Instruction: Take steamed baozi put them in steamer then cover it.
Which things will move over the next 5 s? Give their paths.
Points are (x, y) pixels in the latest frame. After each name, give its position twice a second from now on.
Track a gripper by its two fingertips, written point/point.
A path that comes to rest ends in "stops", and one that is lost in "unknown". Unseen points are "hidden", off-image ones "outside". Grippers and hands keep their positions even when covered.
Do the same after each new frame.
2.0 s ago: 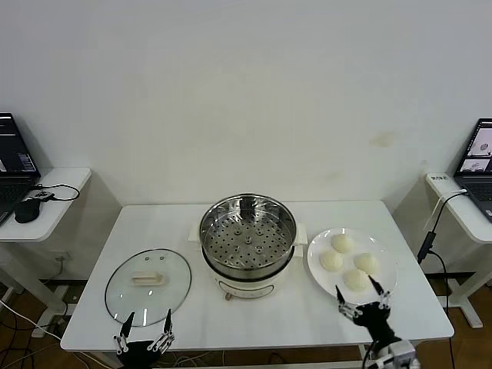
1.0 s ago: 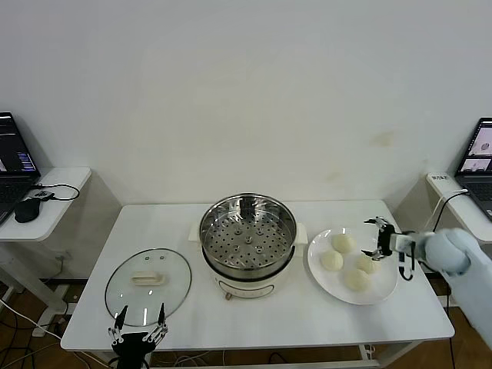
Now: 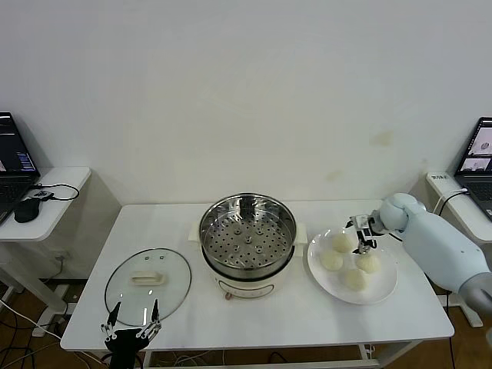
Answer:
white baozi: (343, 243) (343, 243) (342, 239) (336, 223) (301, 191) (258, 197) (245, 208) (244, 212) (244, 214) stops
robot's left gripper: (119, 302)/(154, 300) (119, 302)/(154, 299) (118, 303)/(154, 300) (121, 300)/(157, 298) (118, 295)/(155, 293) (115, 294)/(152, 291) (112, 293)/(149, 290) (111, 293)/(148, 289) (110, 290)/(147, 286) (114, 285)/(152, 283) (112, 287)/(150, 285)
robot's right gripper: (345, 230)/(351, 253) (343, 233)/(347, 251) (344, 232)/(348, 248) (334, 202)/(338, 221) (285, 177)/(292, 196) (245, 194)/(259, 210) (237, 207)/(254, 218) (236, 209)/(260, 220) (258, 185)/(276, 207) (326, 207)/(336, 236) (348, 236)/(357, 264)

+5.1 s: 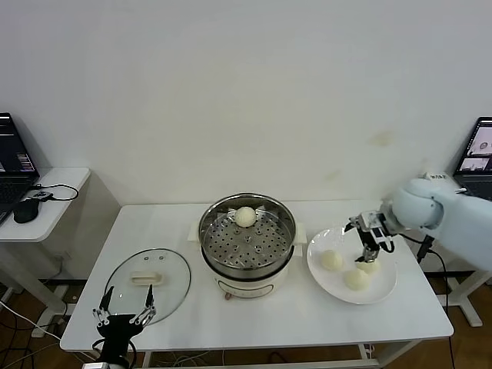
white baozi: (331, 261) (331, 261) (331, 261) (331, 259) (323, 240) (297, 205) (274, 208) (252, 221) (230, 233) (225, 236) (225, 236)
robot's left gripper: (111, 287)/(148, 285) (106, 290)/(143, 287) (104, 290)/(142, 288) (105, 290)/(143, 287) (107, 287)/(144, 284) (106, 282)/(144, 280) (98, 278)/(137, 274) (98, 276)/(136, 272) (100, 275)/(138, 271) (105, 271)/(143, 268) (107, 274)/(145, 272)
robot's right gripper: (349, 239)/(357, 267) (338, 249)/(345, 275) (331, 250)/(337, 274) (332, 252)/(336, 270) (336, 224)/(339, 243) (290, 191)/(292, 213) (239, 208)/(240, 229) (228, 222)/(228, 243) (232, 215)/(232, 242) (290, 207)/(298, 236) (355, 238)/(366, 268)

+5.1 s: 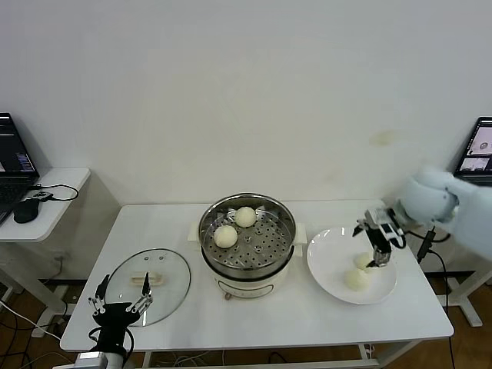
white baozi: (356, 280) (356, 280) (356, 280) (355, 278) (353, 264) (349, 241) (294, 217) (256, 232) (249, 241) (249, 246) (248, 252)
robot's left gripper: (107, 275)/(145, 273) (105, 279)/(143, 277) (103, 280)/(141, 278) (102, 281)/(140, 278) (101, 281)/(139, 278) (102, 278)/(140, 276) (96, 277)/(135, 274) (86, 278)/(126, 274) stops
robot's right gripper: (359, 244)/(370, 274) (368, 266)/(378, 294) (360, 268)/(368, 295) (352, 269)/(359, 292) (354, 267)/(359, 286) (341, 224)/(346, 244) (281, 206)/(288, 227) (244, 230)/(258, 247) (238, 242)/(256, 255) (239, 244)/(262, 258) (247, 217)/(271, 237)

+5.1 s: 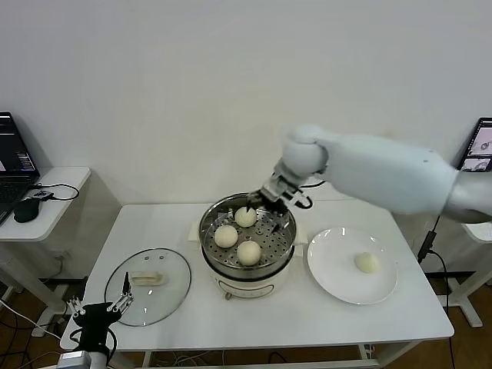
white baozi: (367, 263) (367, 263) (367, 263) (367, 263) (367, 263) (367, 262) (366, 246) (345, 234) (309, 229) (273, 225) (267, 228)
robot's right gripper: (256, 209)/(277, 232) (330, 210)/(341, 239) (375, 239)/(383, 267) (377, 247)/(383, 273) (367, 250)/(372, 275) (365, 255)/(369, 273) (368, 241)/(371, 259) (334, 200)/(337, 221) (278, 200)/(281, 221) (267, 216)/(269, 235) (269, 217)/(271, 241)

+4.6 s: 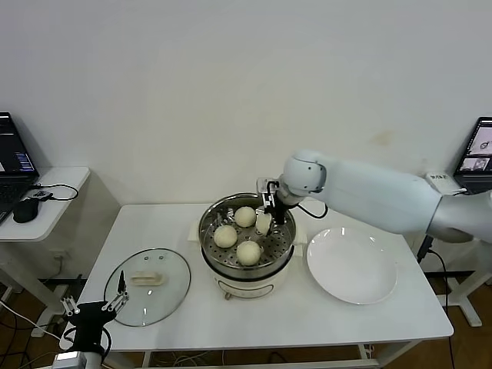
robot's left gripper: (79, 275)/(120, 271) (79, 276)/(120, 272) (80, 274)/(120, 270) (88, 277)/(127, 274) (94, 271)/(133, 273) (118, 267)/(140, 284) (132, 273)/(139, 291) (136, 261)/(139, 280) (139, 252)/(143, 271) (140, 251)/(144, 265) (142, 258)/(143, 261)
robot's right gripper: (267, 217)/(269, 236) (269, 215)/(271, 240) (270, 199)/(268, 227) (281, 177)/(264, 204) (349, 199)/(319, 212) (409, 252)/(374, 256) (420, 276)/(384, 278) (422, 286)/(385, 287) (419, 291)/(383, 292) (412, 294)/(377, 296) (405, 294)/(371, 297)

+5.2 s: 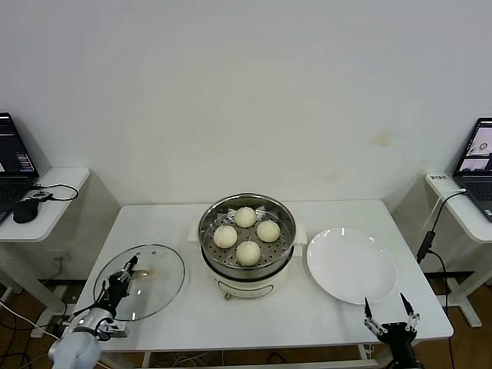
glass lid with cream handle: (139, 282) (121, 262) (147, 237) (201, 228) (234, 225) (246, 229) stops
robot's left gripper: (136, 256)/(137, 258) (114, 234)/(115, 236) (135, 206)/(136, 208) (194, 196)/(195, 198) (230, 193)/(231, 195) (241, 199)/(242, 201) (244, 201)/(244, 203) (242, 199)/(242, 205) (237, 196)/(241, 217) (200, 221)/(223, 244) (153, 270)/(188, 278)
robot's right gripper: (403, 295)/(368, 298) (394, 295)/(360, 300) (385, 300)/(352, 305) (376, 306)/(344, 310) (371, 308)/(339, 314) (365, 310)/(333, 316) (363, 311)/(332, 318) (361, 312)/(330, 319) (358, 314)/(327, 321) (359, 314)/(328, 322) (357, 317)/(326, 327)

